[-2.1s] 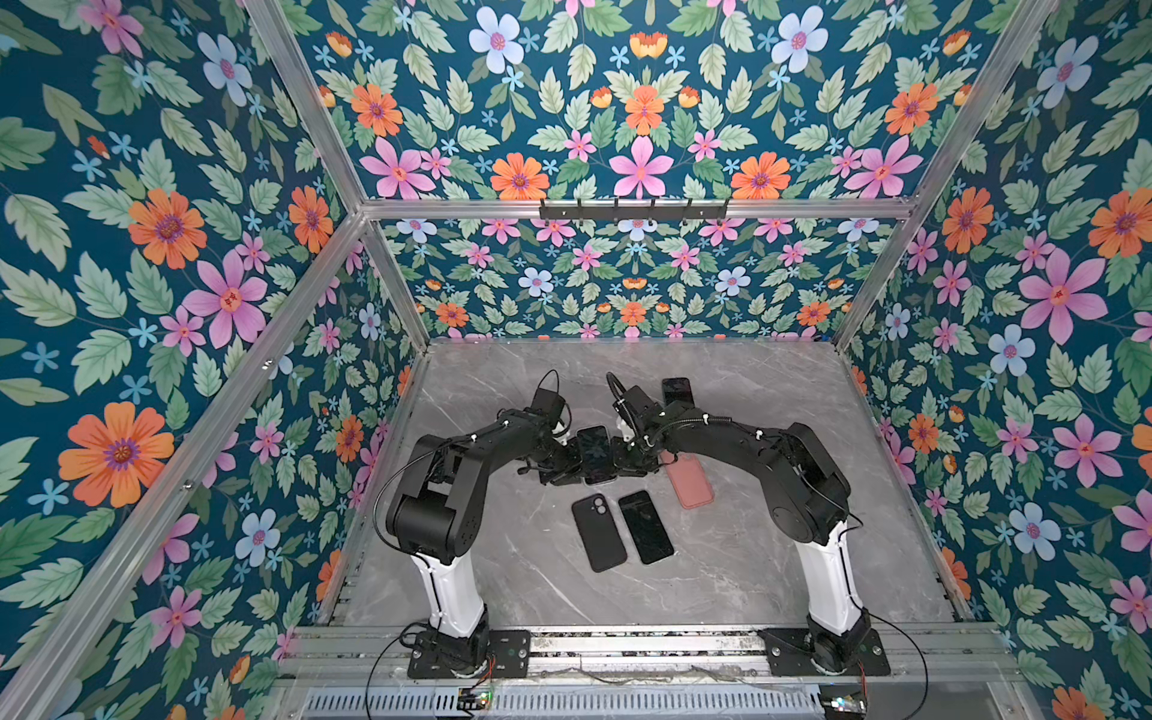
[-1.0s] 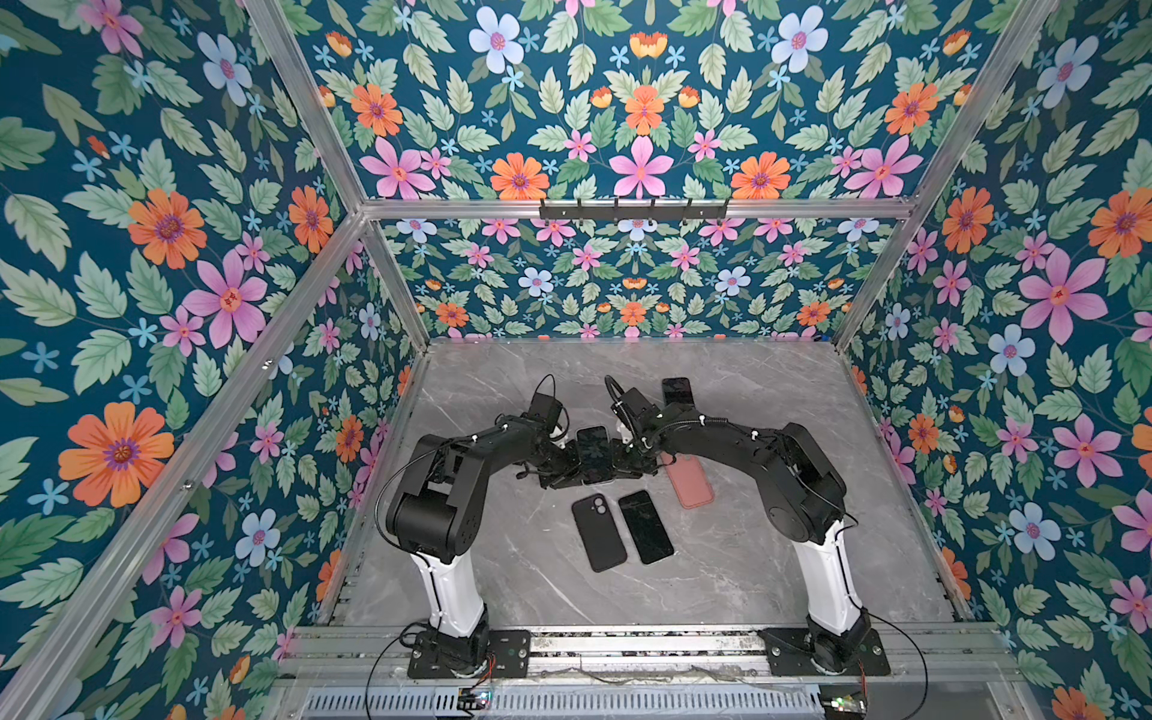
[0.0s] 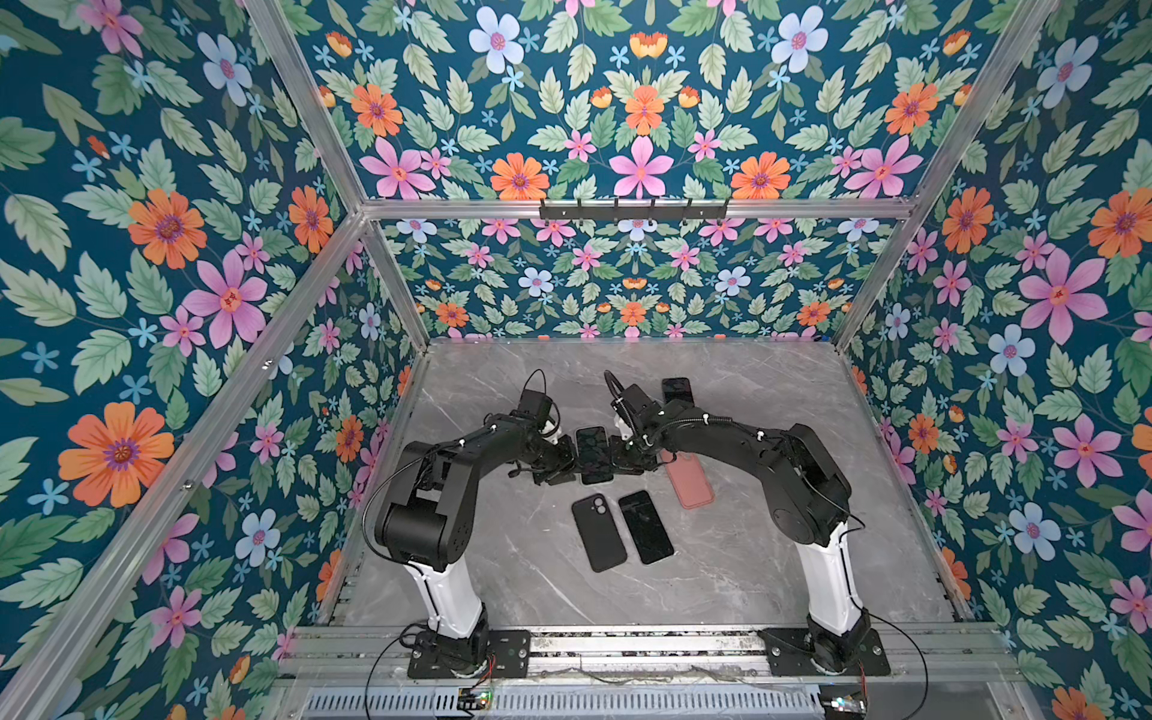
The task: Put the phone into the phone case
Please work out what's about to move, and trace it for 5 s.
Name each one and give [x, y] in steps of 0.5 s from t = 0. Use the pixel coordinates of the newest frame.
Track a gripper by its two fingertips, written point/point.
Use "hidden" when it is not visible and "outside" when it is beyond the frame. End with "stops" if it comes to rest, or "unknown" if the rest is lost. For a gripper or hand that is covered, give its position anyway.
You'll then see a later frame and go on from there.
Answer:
robot's left gripper: [576, 477]/[585, 470] [579, 483]/[589, 477] [583, 485]/[590, 481] [584, 485]/[587, 483] [575, 457]/[584, 452] [571, 439]/[581, 433] [575, 442]/[583, 437] [579, 441]/[583, 439] [572, 442]/[585, 435] [578, 451]/[604, 443] [573, 455]/[610, 444]
robot's right gripper: [610, 470]/[616, 471] [606, 475]/[617, 477] [607, 477]/[615, 478] [612, 478]/[614, 478] [607, 460]/[618, 462] [606, 428]/[618, 430] [601, 433]/[611, 436] [605, 435]/[609, 436] [612, 433]/[622, 435] [638, 468]/[662, 467] [651, 476]/[692, 471]

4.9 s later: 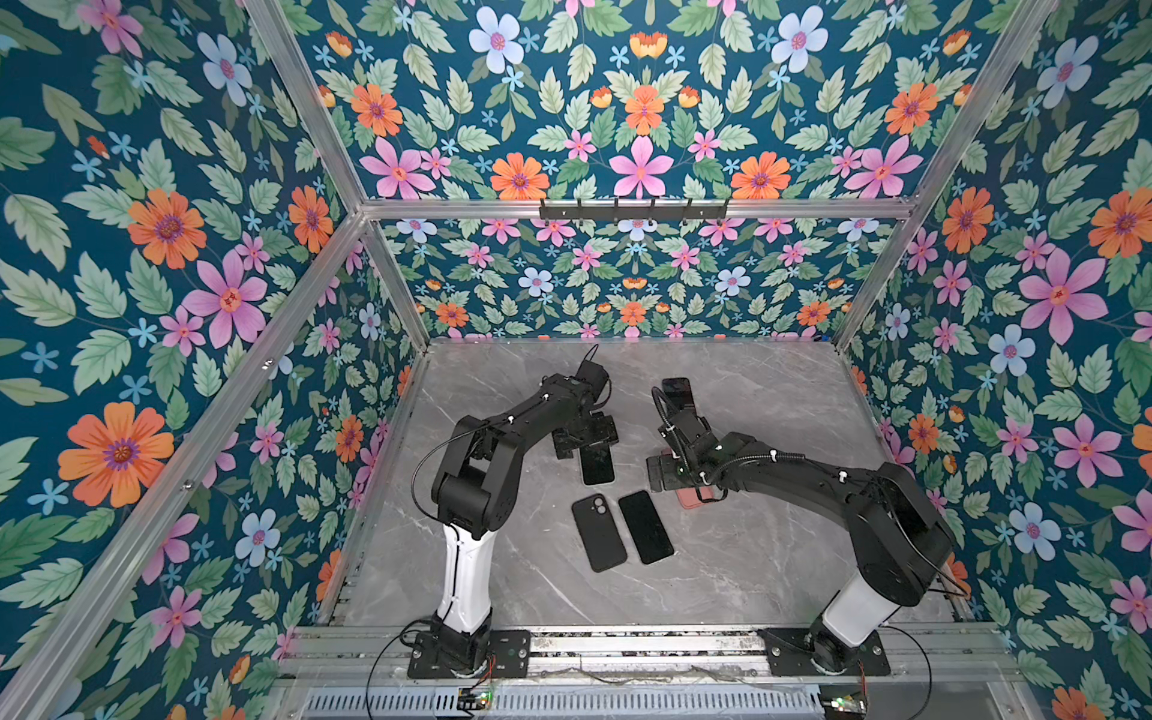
black phone in dark case: [596, 454] [593, 455] [588, 454] [583, 445] [554, 403] [544, 398] stops
robot's left gripper: [574, 455]/[609, 444] [572, 466]/[611, 459] [578, 466]/[605, 462] [570, 451]/[599, 447] [541, 407]/[569, 404] [531, 405]/[558, 402] [528, 406]/[558, 402] [529, 412]/[564, 407] [558, 452]/[594, 449] [563, 479]/[599, 475] [563, 477]/[603, 472]
robot's right gripper: [651, 477]/[692, 471] [649, 476]/[690, 470] [646, 473]/[687, 467] [645, 472]/[686, 467] [643, 472]/[683, 467] [645, 475]/[686, 469] [645, 473]/[686, 468] [642, 485]/[679, 479] [641, 528]/[680, 516] [643, 544]/[681, 533] [636, 544]/[676, 533]

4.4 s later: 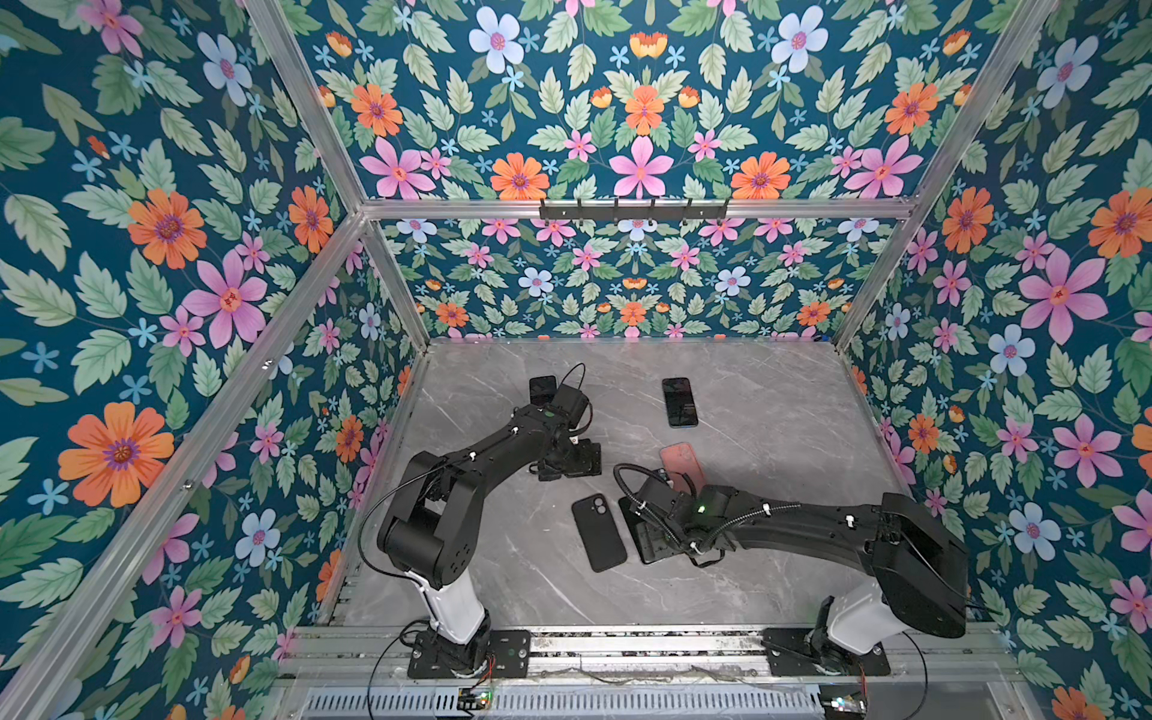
robot's left gripper: [562, 475]/[598, 471] [563, 478]/[603, 473] [563, 474]/[603, 469] [565, 466]/[604, 460] [570, 466]/[607, 460] [592, 471]/[620, 464] [610, 483]/[629, 475] [618, 485]/[634, 478] [625, 489]/[634, 484] stops

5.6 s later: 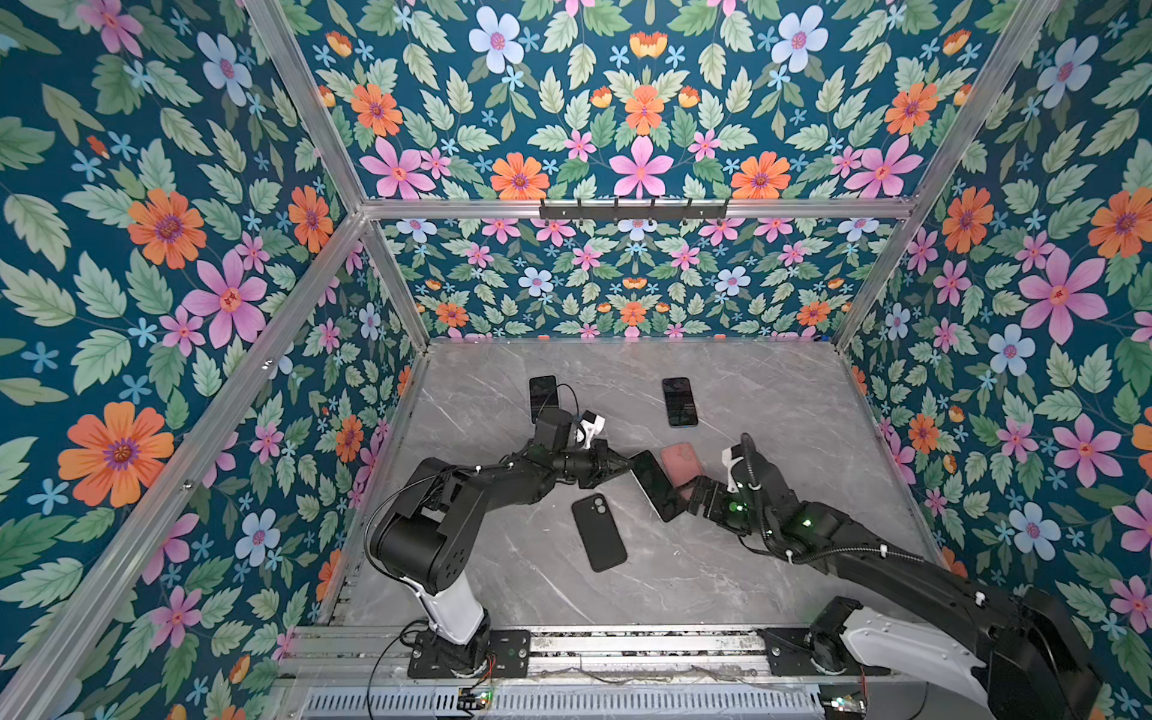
black smartphone: [655, 486] [668, 459] [668, 452] [670, 450] [666, 450] [669, 458] [662, 466] [659, 469] [660, 474] [654, 477] [633, 484]
robot's left gripper: [631, 464]/[632, 463] [635, 442]/[635, 441] [635, 438]/[635, 437] [635, 436]/[635, 435] [633, 442]/[634, 434] [618, 452]/[629, 441] [588, 480]/[609, 478] [577, 498]/[597, 502] [581, 496]/[591, 499] [575, 502]/[581, 503] [561, 502]/[568, 501]
robot's right gripper: [676, 492]/[708, 508] [693, 479]/[701, 503] [688, 463]/[689, 476] [691, 465]/[691, 470] [690, 462]/[690, 464] [689, 467]/[690, 469] [684, 471]/[685, 473] [681, 474]/[682, 476] [683, 476]/[684, 478] [677, 478]/[678, 480] [660, 483]/[661, 485]

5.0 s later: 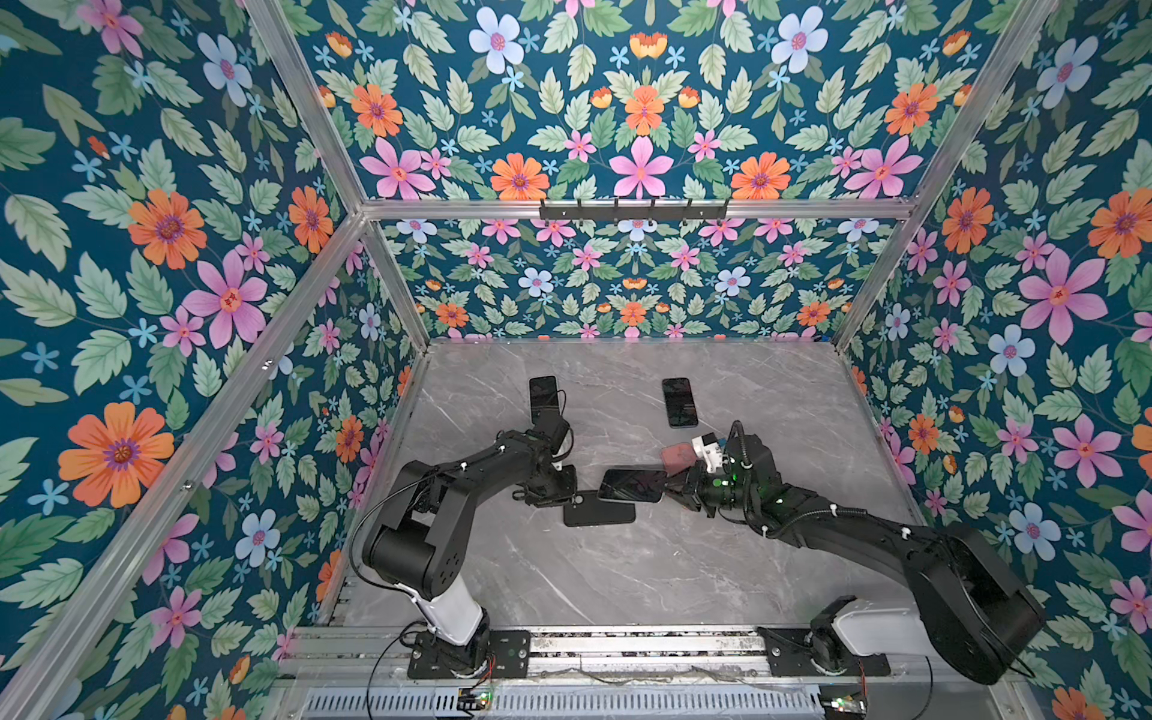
black smartphone: [632, 484] [608, 488] [607, 497] [603, 499] stops
robot's right gripper: [657, 484]/[658, 486] [634, 482]/[635, 484] [632, 486]/[633, 487] [628, 486]/[629, 488] [625, 487]/[626, 488] [626, 491]/[627, 493] [622, 495]/[624, 496] [623, 498]/[627, 501] stops

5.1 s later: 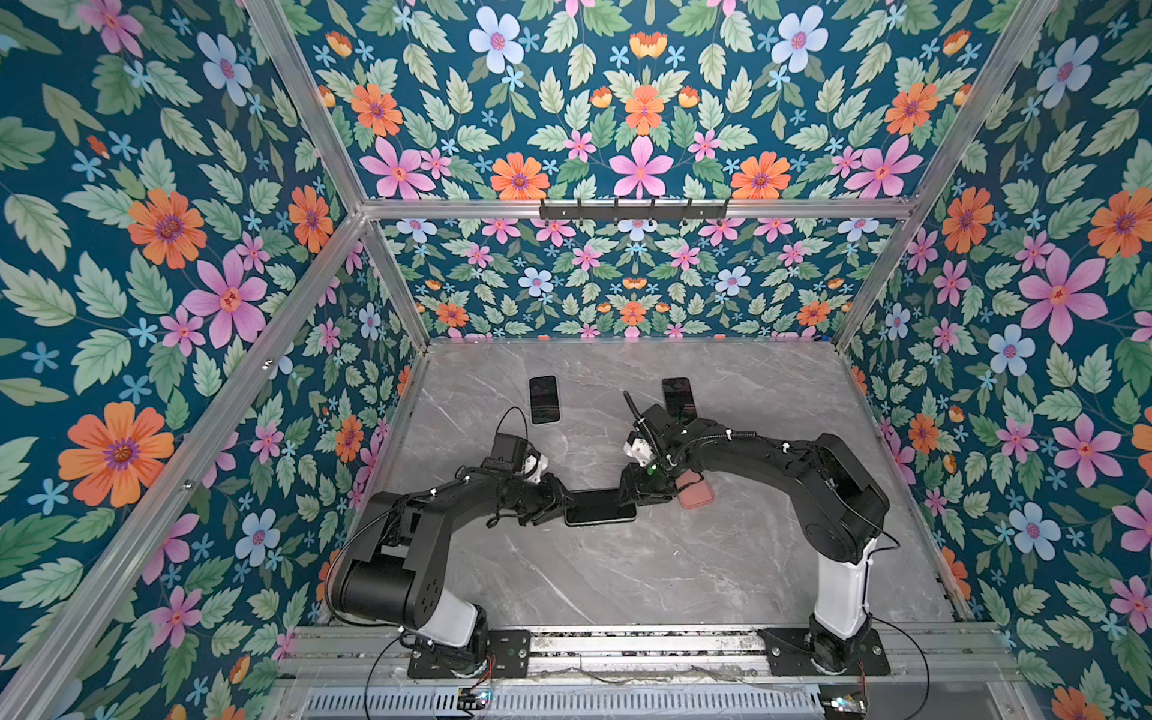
robot's right gripper: [618, 502]/[637, 503] [624, 513]/[641, 512] [628, 516]/[637, 516] [631, 518]/[635, 518] [620, 520]/[623, 520] [622, 508]/[631, 507] [622, 508]/[633, 507] [624, 498]/[637, 496] [633, 490]/[647, 487] [632, 485]/[643, 484] [631, 476]/[646, 475]

